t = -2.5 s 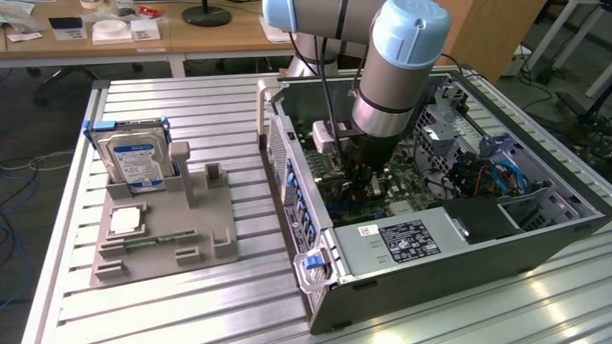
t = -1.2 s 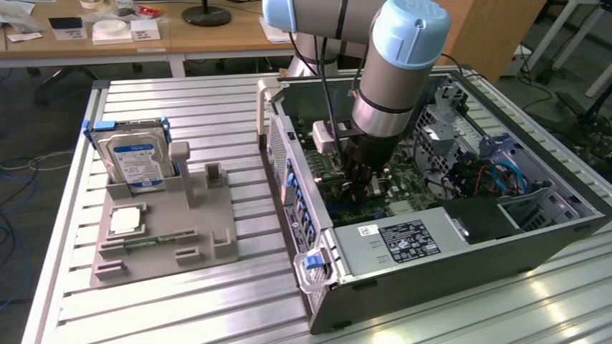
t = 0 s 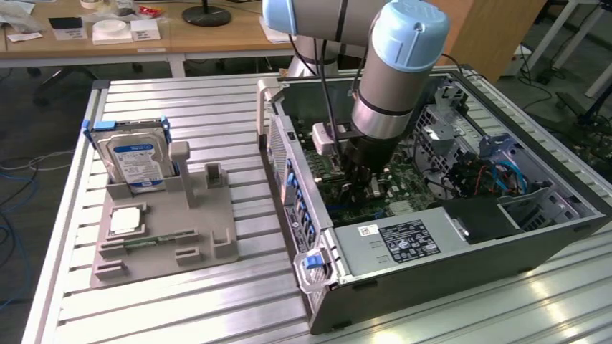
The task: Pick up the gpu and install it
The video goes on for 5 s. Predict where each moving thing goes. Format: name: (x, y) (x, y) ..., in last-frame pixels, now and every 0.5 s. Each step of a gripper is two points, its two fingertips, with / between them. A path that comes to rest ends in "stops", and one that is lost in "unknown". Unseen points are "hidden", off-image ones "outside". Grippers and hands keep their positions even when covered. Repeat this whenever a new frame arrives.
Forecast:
black robot gripper: (358, 196)/(357, 190) (357, 196)/(356, 190) (357, 196)/(356, 190) (357, 196)/(356, 190) (356, 197)/(355, 191) (355, 199)/(354, 193) (355, 200)/(353, 191) (355, 200)/(352, 188) (355, 196)/(353, 183) (357, 189)/(354, 176) (359, 184)/(356, 172)

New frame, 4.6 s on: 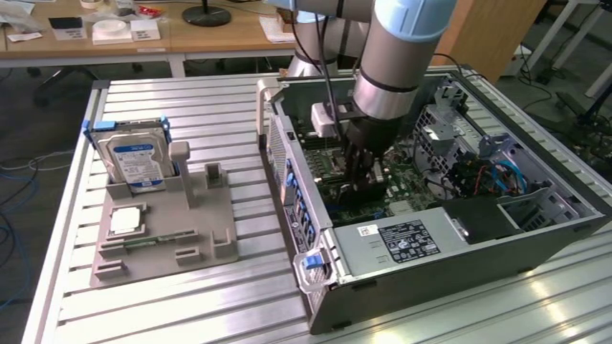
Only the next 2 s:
black robot gripper: (358, 187)/(355, 175) (359, 184)/(356, 172) (361, 180)/(357, 168) (362, 177)/(358, 165) (363, 173)/(360, 161)

